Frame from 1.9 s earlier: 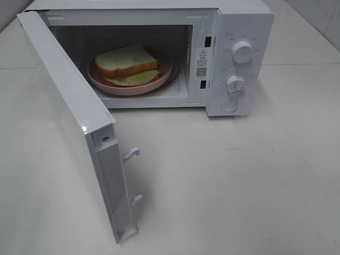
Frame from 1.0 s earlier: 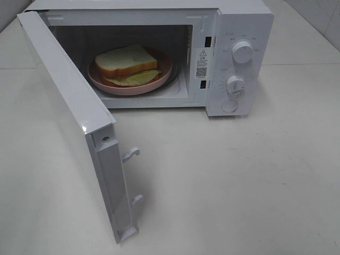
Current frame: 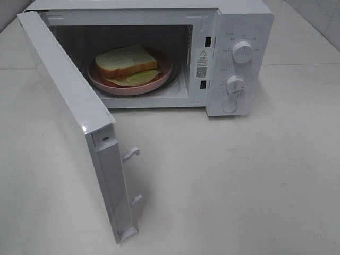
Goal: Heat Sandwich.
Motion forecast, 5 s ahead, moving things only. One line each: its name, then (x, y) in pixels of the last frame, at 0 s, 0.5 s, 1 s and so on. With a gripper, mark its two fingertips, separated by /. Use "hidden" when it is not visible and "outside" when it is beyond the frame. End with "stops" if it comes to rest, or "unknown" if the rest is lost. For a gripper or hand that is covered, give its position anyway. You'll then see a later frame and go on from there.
white microwave door: (76, 117) (76, 117) (76, 117) (76, 117) (76, 117) (76, 117) (76, 117) (76, 117) (85, 113) (110, 94) (123, 73)
left gripper: outside outside outside outside outside outside outside (23, 82)/(25, 87) (43, 83)/(45, 88) (80, 79)/(82, 84) (122, 70)/(123, 75)

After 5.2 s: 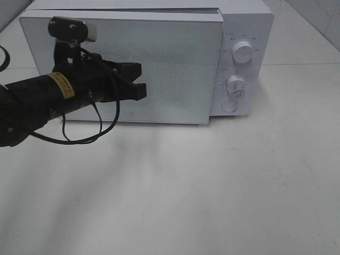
left gripper: (139, 67)/(140, 71) (165, 49)/(166, 53) (184, 39)/(185, 44) (192, 38)/(193, 43) (194, 40)/(194, 44) (185, 55)/(186, 60) (176, 70)/(177, 75) (173, 98)/(174, 102) (124, 136)/(125, 140) (82, 151)/(83, 156) outside

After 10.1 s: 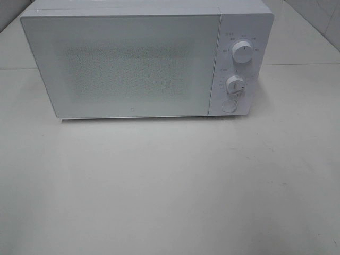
right gripper: outside outside outside outside (298, 72)/(301, 67) (259, 88)/(262, 84) (239, 104)/(242, 101) (232, 118)/(235, 115) (232, 119)/(235, 116) (227, 109)/(241, 107) (221, 97)/(247, 96)

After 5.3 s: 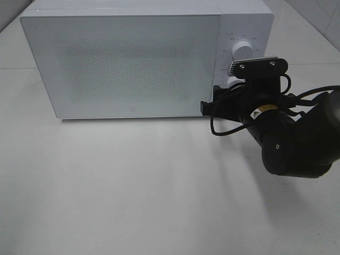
right gripper: (217, 89)/(251, 89) (222, 86)/(248, 86) (226, 85)/(244, 86) (226, 85)/(244, 86) (226, 83)/(244, 87) (229, 79)/(242, 91) (231, 78)/(240, 93) (233, 76)/(238, 95) (235, 75)/(235, 95) (236, 75)/(234, 95) (236, 74)/(231, 99)

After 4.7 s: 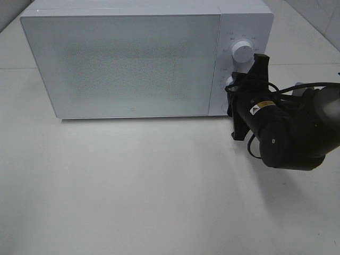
right gripper: (236, 75)/(233, 95) (235, 74)/(231, 100) (240, 66)/(233, 105) (241, 79)/(238, 117) (229, 95)/(243, 132) (239, 141)/(237, 148) outside outside outside outside outside

